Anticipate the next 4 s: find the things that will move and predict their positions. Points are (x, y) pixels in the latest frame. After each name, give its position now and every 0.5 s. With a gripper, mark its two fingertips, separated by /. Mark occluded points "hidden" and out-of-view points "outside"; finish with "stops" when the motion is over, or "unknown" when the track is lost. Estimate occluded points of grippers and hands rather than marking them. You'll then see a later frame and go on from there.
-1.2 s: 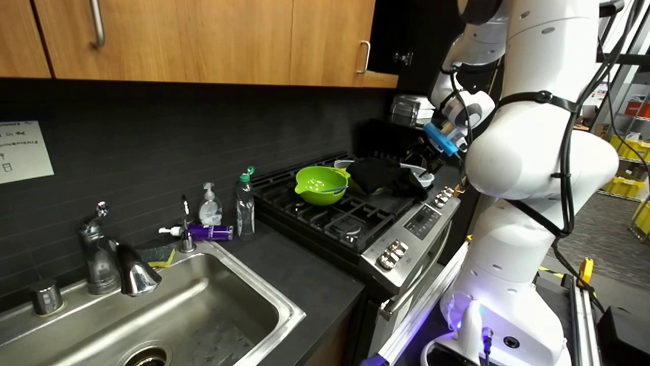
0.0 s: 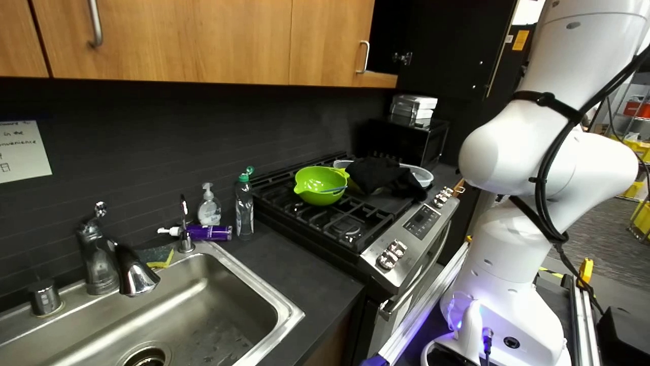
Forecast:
gripper: (473, 188)/(457, 173) (467, 188)/(452, 173) (451, 187)/(436, 172) (429, 164)/(415, 150) (414, 145)/(402, 137) (403, 138)/(391, 133) (389, 135)/(376, 133) stops

